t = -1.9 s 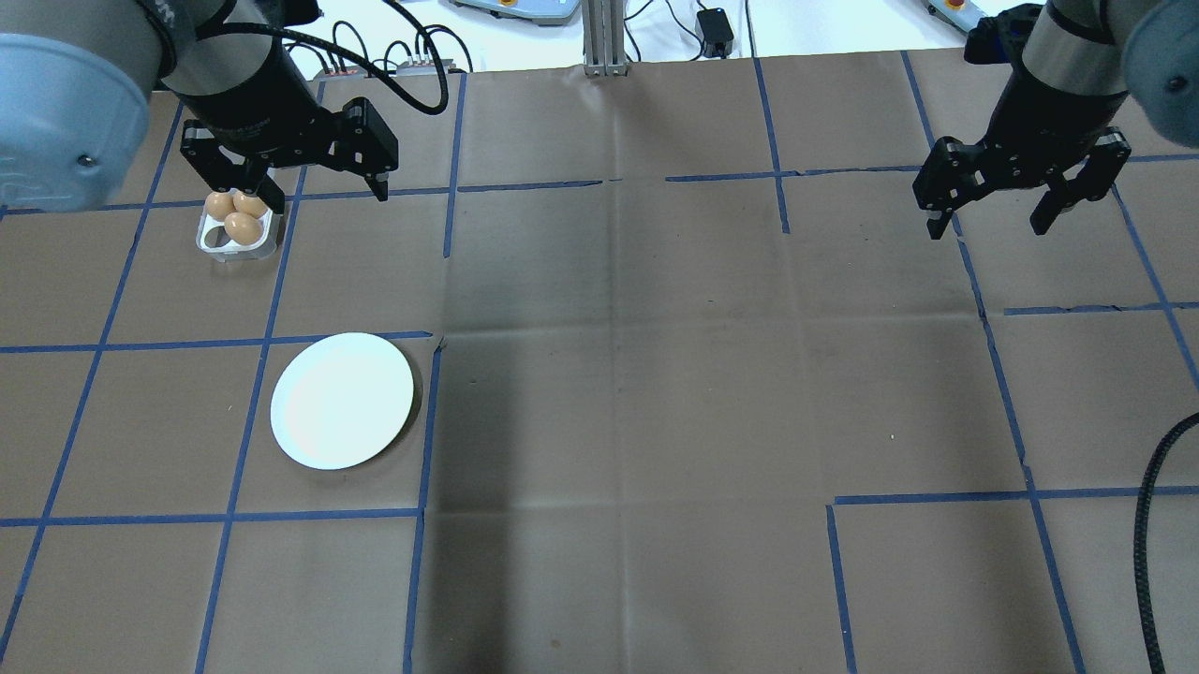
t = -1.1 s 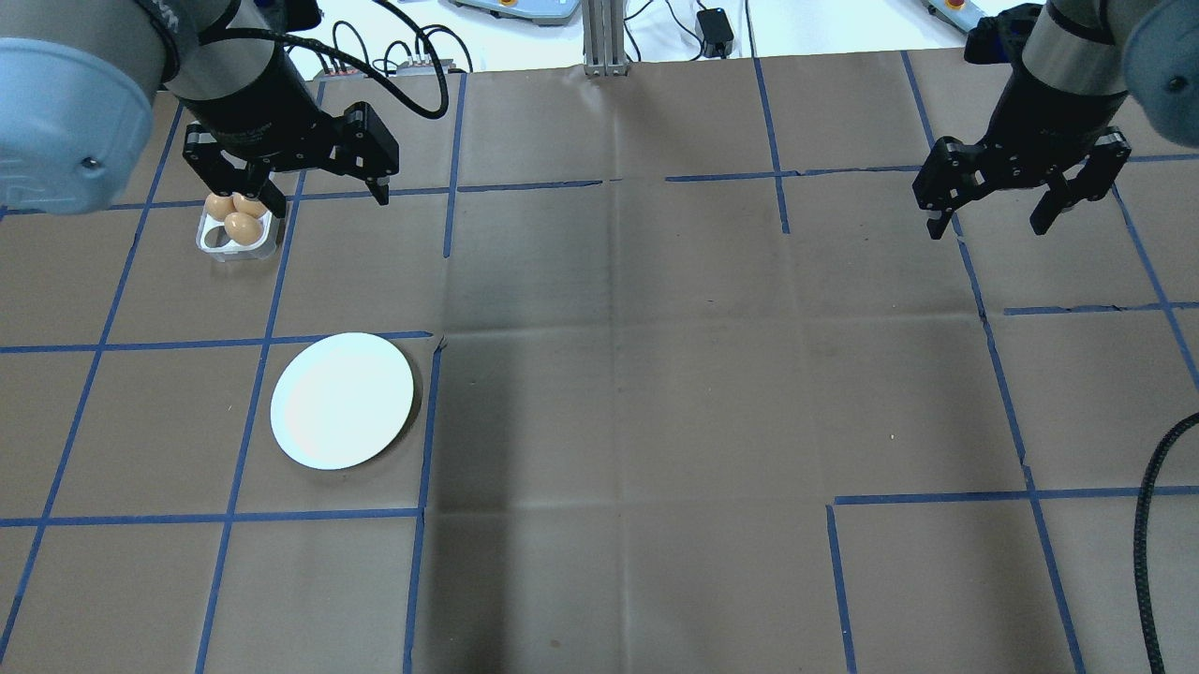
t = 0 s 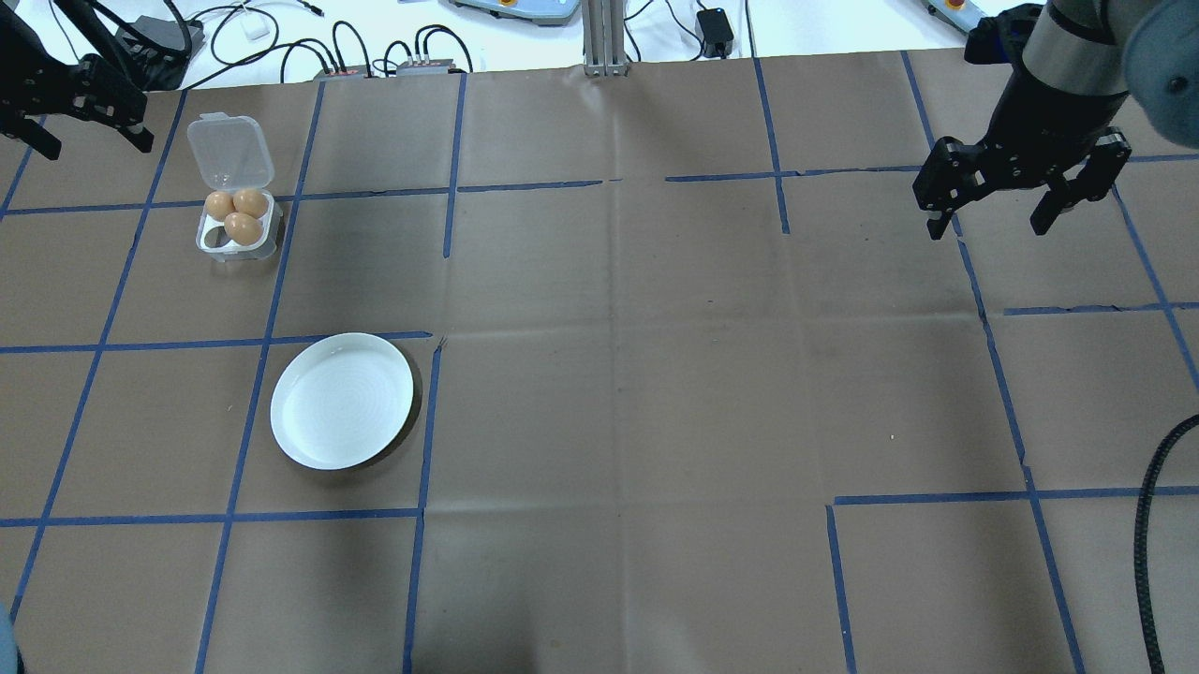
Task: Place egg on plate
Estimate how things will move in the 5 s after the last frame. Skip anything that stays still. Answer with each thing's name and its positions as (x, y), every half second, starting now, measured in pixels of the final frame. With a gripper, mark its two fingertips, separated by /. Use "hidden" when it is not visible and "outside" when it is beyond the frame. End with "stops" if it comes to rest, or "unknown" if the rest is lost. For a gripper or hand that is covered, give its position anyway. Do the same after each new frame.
brown egg: (244, 228) (244, 228) (244, 228) (244, 228) (244, 228) (242, 228) (240, 228) (238, 225) (205, 206) (214, 211) (292, 298)
robot's left gripper: (60, 152)/(147, 146) (75, 127)/(150, 127) (164, 179)/(227, 180) (209, 225)/(268, 227) (213, 227)/(263, 228) (220, 228)/(259, 229) (234, 230)/(256, 231) (235, 226)/(250, 227) (198, 203)/(215, 204) (200, 208)/(217, 208) (293, 296)/(310, 295)

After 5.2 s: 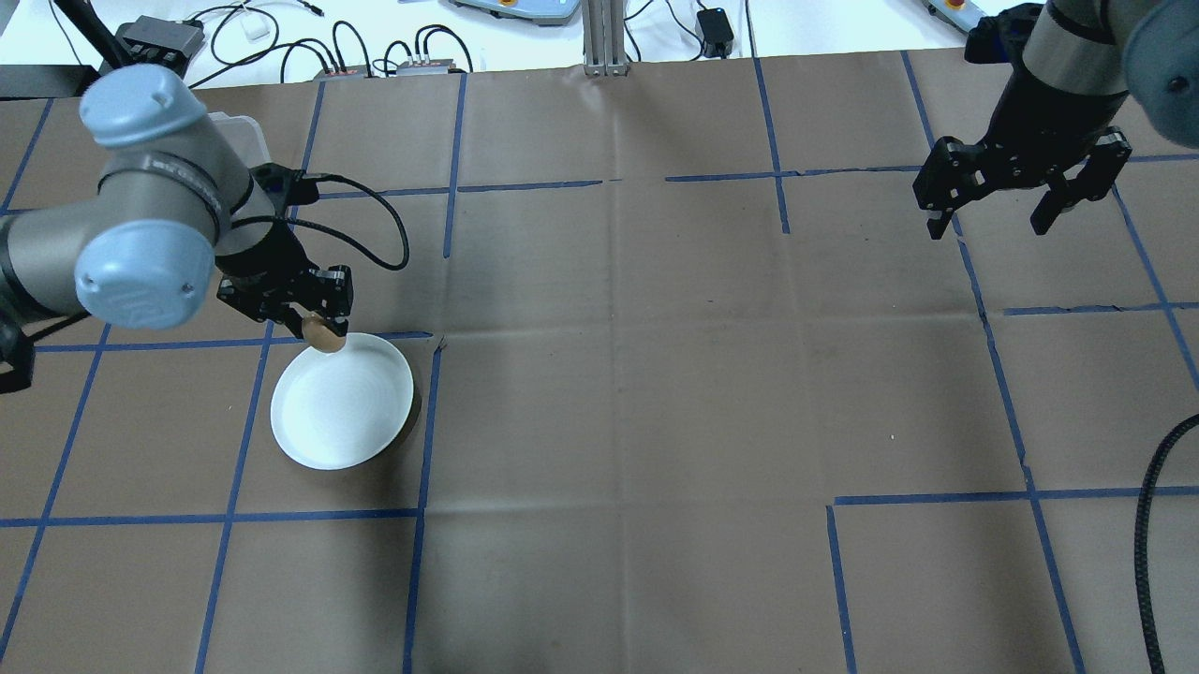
brown egg: (322, 333) (351, 378) (357, 370) (368, 356) stops
robot's left gripper: (316, 331)/(331, 331) (324, 375)/(376, 373) (311, 368)/(378, 364) (265, 326)/(339, 321) (216, 252)/(294, 246) (170, 186)/(242, 193) (116, 152)/(173, 178) (158, 161)/(184, 203) (208, 168)/(223, 213) (222, 176)/(234, 221) (224, 182)/(234, 226)

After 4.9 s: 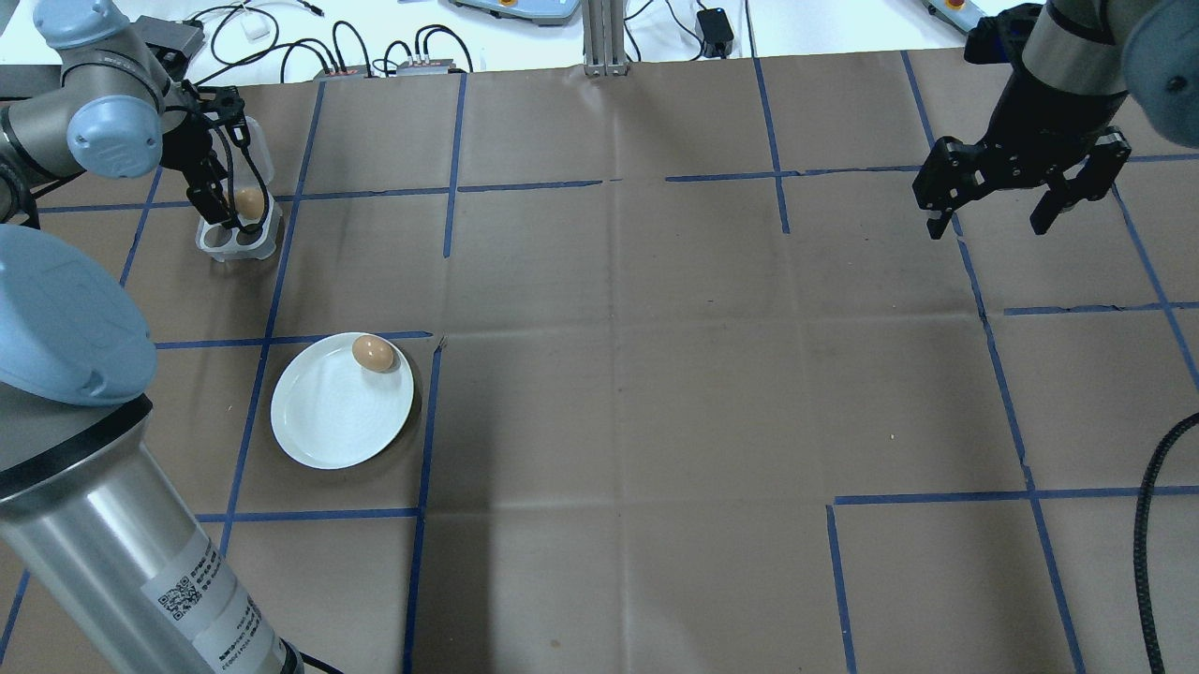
brown egg: hidden hidden hidden hidden hidden (182, 170) (160, 176) (192, 246) (267, 343) (313, 385) (324, 376)
robot's left gripper: (223, 180)/(234, 224) (223, 187)/(232, 227) (223, 191)/(230, 223) (223, 196)/(227, 216) (214, 197)/(218, 211) (190, 172)/(195, 187) (147, 160)/(153, 175) (190, 245)/(205, 254) (262, 354)/(280, 357) (312, 387)/(332, 389) (294, 381)/(359, 385)

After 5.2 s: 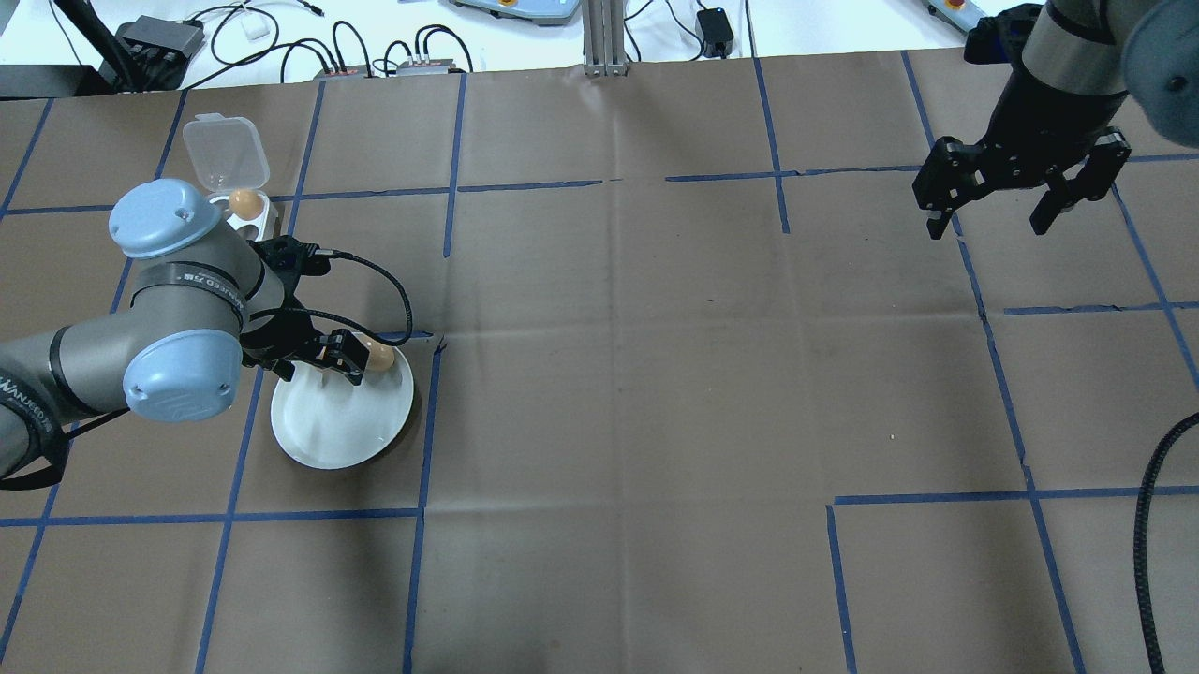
brown egg: (322, 365) (309, 380) (294, 382) stops
brown egg: (245, 204) hidden hidden (245, 204) (245, 204) (245, 204) (245, 204) (238, 204) (232, 199) (213, 184) (184, 181)
robot's left gripper: (292, 375)/(357, 379) (254, 324)/(325, 323) (201, 248)/(278, 243) (153, 183)/(223, 178) (171, 175)/(232, 175) (202, 202)/(259, 203) (217, 208)/(259, 209) (227, 207)/(252, 207) (237, 205)/(238, 205) (214, 186)/(214, 186) (169, 171)/(169, 171)

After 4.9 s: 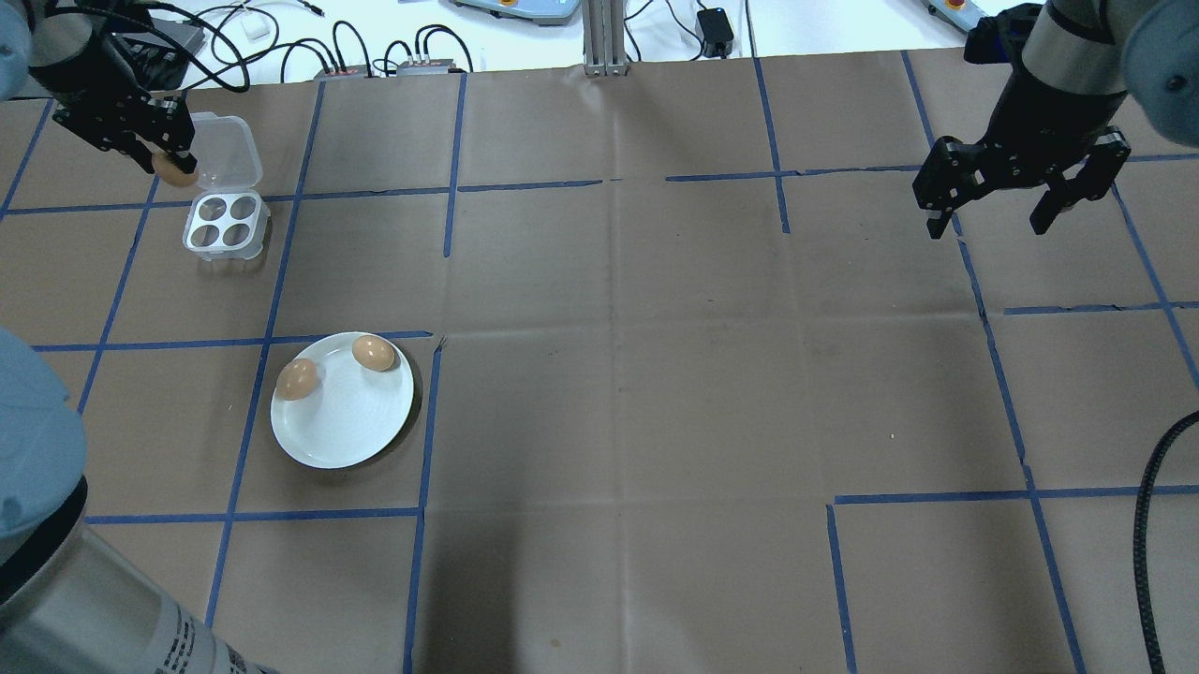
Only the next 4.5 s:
brown egg: (174, 168) (215, 224) (280, 321) (315, 362) (331, 380) (335, 369) (336, 356) stops
robot's left gripper: (176, 170)/(176, 170) (209, 220)/(209, 220) (284, 325)/(284, 325) (329, 378)/(329, 378) (293, 385)/(361, 377) (275, 375)/(347, 367) (224, 332)/(306, 323) (221, 258)/(314, 244) (279, 243)/(375, 229) (299, 244)/(394, 237)

